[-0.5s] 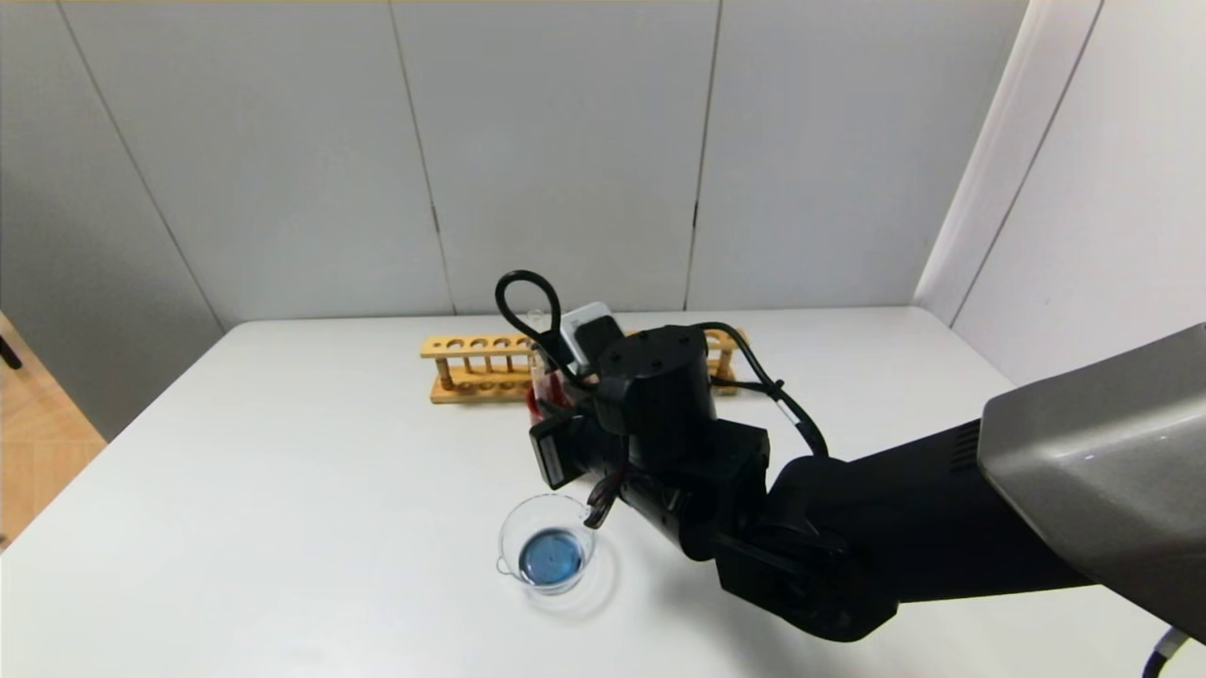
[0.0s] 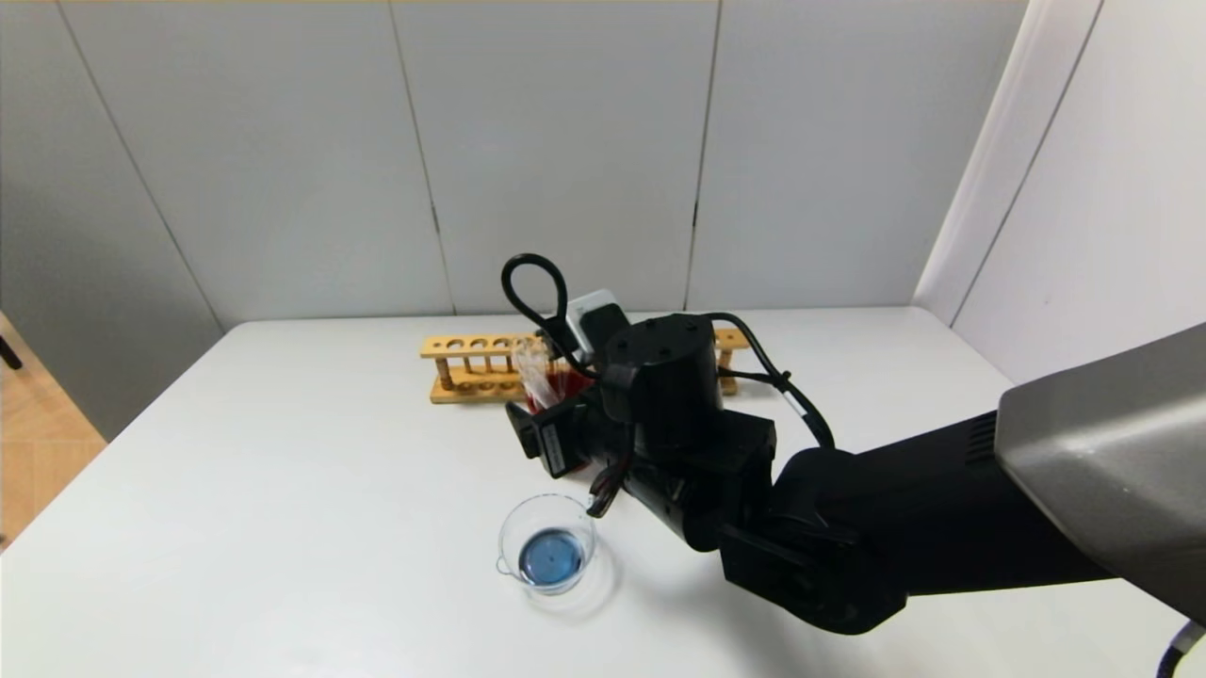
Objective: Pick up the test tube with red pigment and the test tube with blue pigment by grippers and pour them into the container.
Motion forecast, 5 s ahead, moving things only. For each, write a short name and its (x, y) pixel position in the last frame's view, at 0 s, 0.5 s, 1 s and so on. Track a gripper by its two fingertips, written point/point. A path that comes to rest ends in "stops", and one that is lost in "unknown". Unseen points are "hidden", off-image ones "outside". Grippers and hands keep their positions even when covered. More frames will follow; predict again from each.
robot's right gripper: (515, 398)/(594, 366) (514, 337)/(613, 305) (577, 215)/(689, 187) (721, 113)/(842, 89) (985, 40)/(1154, 8) outside outside outside outside outside outside

